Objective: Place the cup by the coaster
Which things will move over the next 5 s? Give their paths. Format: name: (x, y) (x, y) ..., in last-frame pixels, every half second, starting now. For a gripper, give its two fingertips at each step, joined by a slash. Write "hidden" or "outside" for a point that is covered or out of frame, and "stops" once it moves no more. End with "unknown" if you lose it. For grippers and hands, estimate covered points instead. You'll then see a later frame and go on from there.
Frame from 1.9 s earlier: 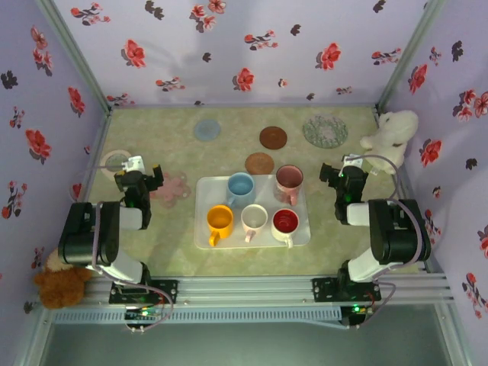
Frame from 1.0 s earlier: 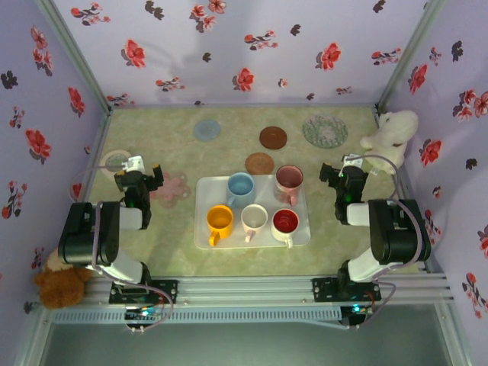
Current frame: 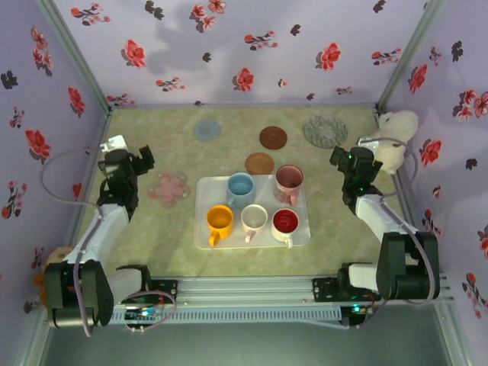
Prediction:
pink flower-shaped coaster: (169, 189) (169, 189) (169, 189) (169, 189) (170, 189) (170, 188) (172, 183) (175, 178) (176, 173) stops
robot's left gripper: (113, 158)/(141, 148) (128, 189)/(151, 171) (154, 213)/(175, 195) (162, 210)/(181, 192) (164, 209)/(183, 192) (164, 209)/(184, 193) (164, 208)/(184, 193) (167, 194)/(187, 179) (166, 180)/(185, 165) (164, 184)/(184, 172) (166, 196)/(186, 189)
robot's right gripper: (343, 150)/(369, 160) (340, 155)/(366, 166) (333, 155)/(358, 165) (331, 156)/(356, 165) (331, 157)/(356, 166) (331, 157)/(356, 166) (330, 157)/(355, 166) (328, 157)/(354, 167) stops

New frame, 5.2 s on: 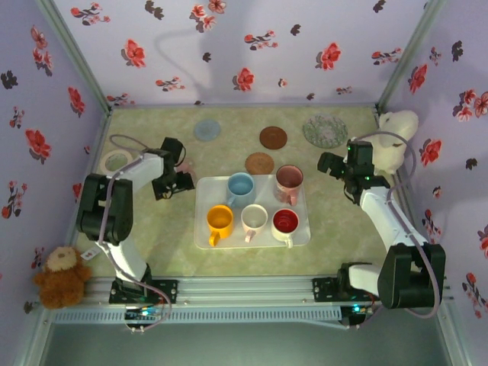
robot's left gripper: (167, 196)/(188, 190) (165, 200)/(187, 196) (166, 201)/(187, 197) (163, 191)/(184, 186) (155, 187)/(177, 182) (154, 182)/(175, 176) (158, 172)/(180, 166) (187, 164)/(202, 161) (202, 163)/(207, 162) (206, 163)/(206, 163) (197, 167)/(197, 167)

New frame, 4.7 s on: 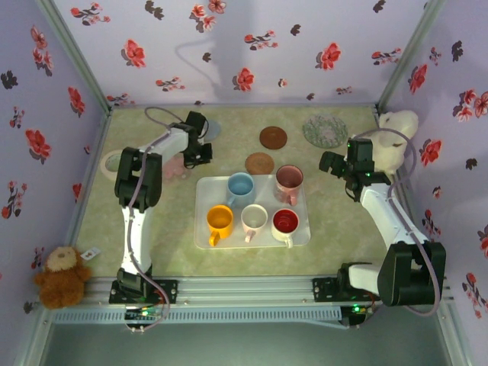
robot's left gripper: (205, 163)/(205, 163) (190, 169)/(190, 168) (187, 169)/(188, 169) (181, 168)/(182, 168) (172, 188)/(173, 188) (170, 184)/(170, 184) (169, 181)/(170, 180) (169, 180)/(169, 180) (168, 178)/(169, 178) (168, 175)/(168, 175) (165, 183)/(166, 182)
robot's right gripper: (327, 160)/(354, 168) (327, 160)/(353, 169) (326, 161)/(352, 169) (324, 161)/(350, 169) (322, 162)/(348, 170) (322, 162)/(348, 170) (320, 162)/(346, 170) (319, 162)/(345, 169) stops

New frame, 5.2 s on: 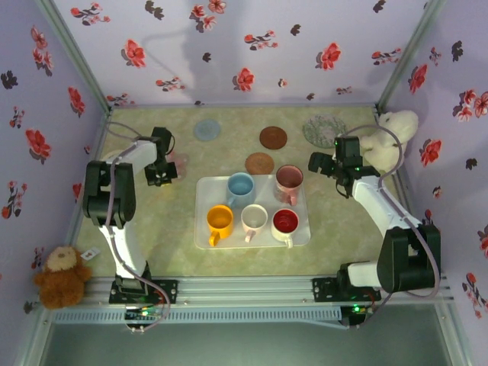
round blue coaster: (207, 130) (207, 130) (207, 130) (207, 130) (207, 130) (206, 130) (206, 131) (206, 131) (209, 144) (210, 156) (210, 160)
robot's left gripper: (165, 184)/(165, 184) (165, 183)/(166, 183) (165, 181)/(166, 180) (163, 164)/(163, 164) (192, 136)/(192, 136) (209, 131)/(210, 131) (210, 127)/(210, 127) (207, 132)/(207, 132) (210, 143)/(210, 143) (211, 158)/(211, 158) (214, 160)/(215, 160)
robot's right gripper: (316, 161)/(342, 168) (316, 161)/(342, 168) (317, 160)/(343, 166) (316, 159)/(342, 165) (314, 152)/(340, 158) (313, 149)/(339, 155) (312, 143)/(338, 149) (315, 143)/(341, 149) (316, 142)/(342, 148) (315, 148)/(342, 153) (313, 140)/(336, 144)

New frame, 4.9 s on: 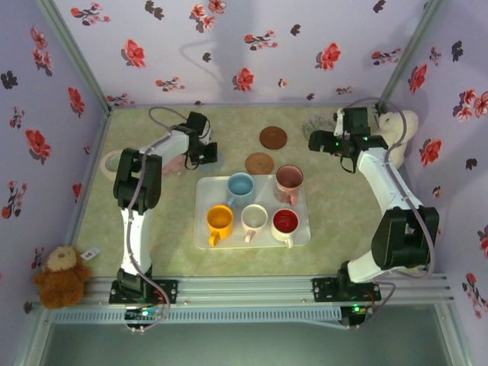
light brown wooden coaster: (259, 164) (259, 164) (259, 164) (258, 164) (256, 163) (254, 163) (252, 162) stops
robot's left gripper: (214, 161)/(214, 161) (214, 149)/(214, 149) (206, 153)/(207, 153) (203, 159)/(203, 159) (202, 159)/(202, 159) (201, 159)/(202, 158) (200, 160)/(200, 160) (199, 162)/(200, 162) (198, 165)/(198, 165) (197, 164)/(198, 164) (195, 154)/(199, 154)
robot's right gripper: (314, 142)/(339, 147) (303, 138)/(321, 142) (292, 141)/(293, 141) (279, 155)/(280, 155) (271, 162)/(271, 162) (263, 159)/(263, 159) (261, 154)/(262, 154) (259, 166)/(259, 166) (258, 161)/(258, 161) (254, 158)/(256, 158) (266, 135)/(269, 135)

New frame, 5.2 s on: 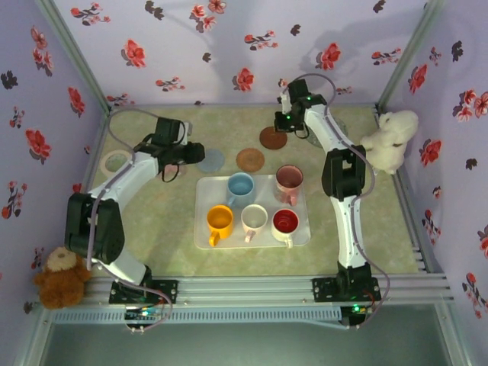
dark brown wooden coaster: (273, 137) (273, 137) (275, 142) (278, 147) (280, 152) (282, 155) (283, 157) stops
robot's left gripper: (192, 154)/(202, 153) (188, 153)/(210, 151) (187, 152)/(211, 151) (187, 152)/(211, 151) (187, 154)/(211, 153) (188, 154)/(211, 153) (188, 154)/(211, 153) (188, 154)/(212, 153) (188, 153)/(212, 152) (191, 148)/(214, 149) (192, 142)/(216, 145)
robot's right gripper: (276, 130)/(276, 130) (276, 133)/(276, 133) (275, 138)/(275, 138) (280, 147)/(280, 147) (282, 155)/(283, 155) (284, 157)/(284, 157) (285, 159)/(285, 159) (284, 159)/(286, 159) (281, 154)/(288, 154) (299, 141)/(315, 142) (323, 129)/(347, 134)

